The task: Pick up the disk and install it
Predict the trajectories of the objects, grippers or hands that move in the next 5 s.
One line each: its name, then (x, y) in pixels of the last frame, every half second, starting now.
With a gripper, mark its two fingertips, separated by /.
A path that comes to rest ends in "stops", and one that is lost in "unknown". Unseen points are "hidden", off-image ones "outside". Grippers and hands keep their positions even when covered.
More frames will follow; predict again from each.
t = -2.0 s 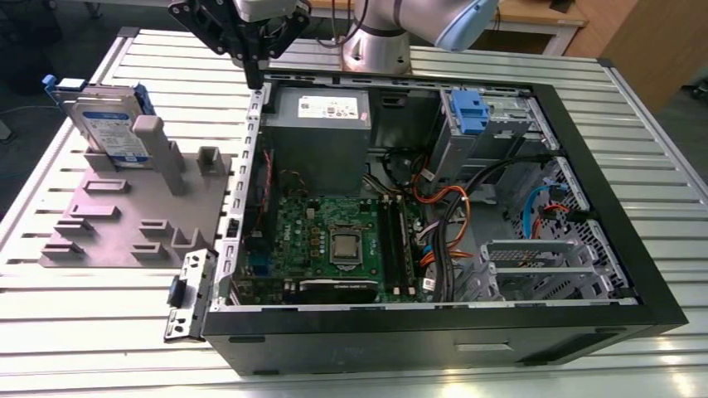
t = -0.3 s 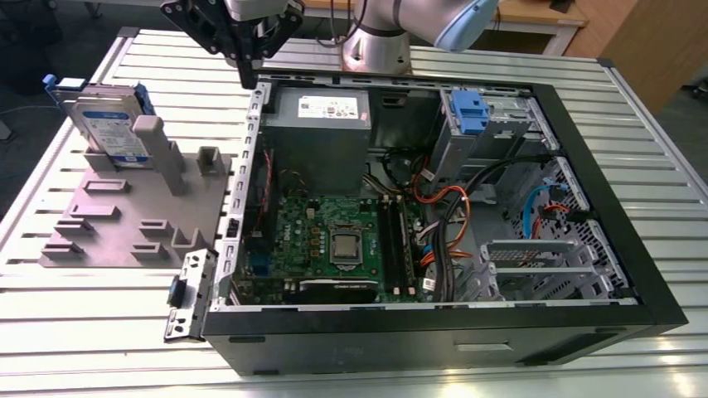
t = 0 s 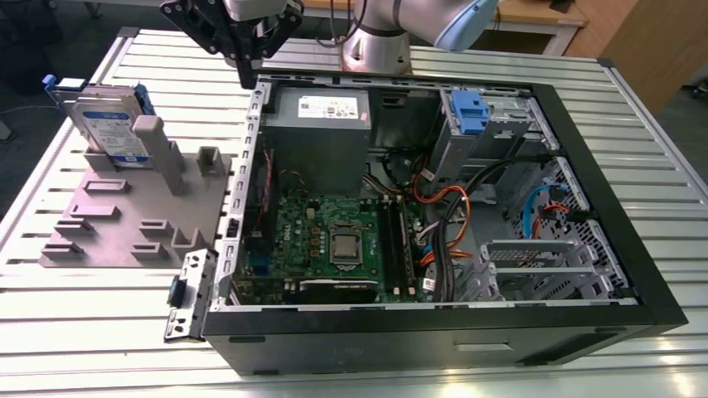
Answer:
gripper: (252, 85)/(252, 85) (252, 85)/(251, 85) (251, 85)/(250, 85) (249, 85)/(249, 85) (248, 85)/(247, 85) (247, 85)/(247, 85) (247, 85)/(246, 85) (245, 84)/(245, 84) (241, 84)/(241, 84) stops

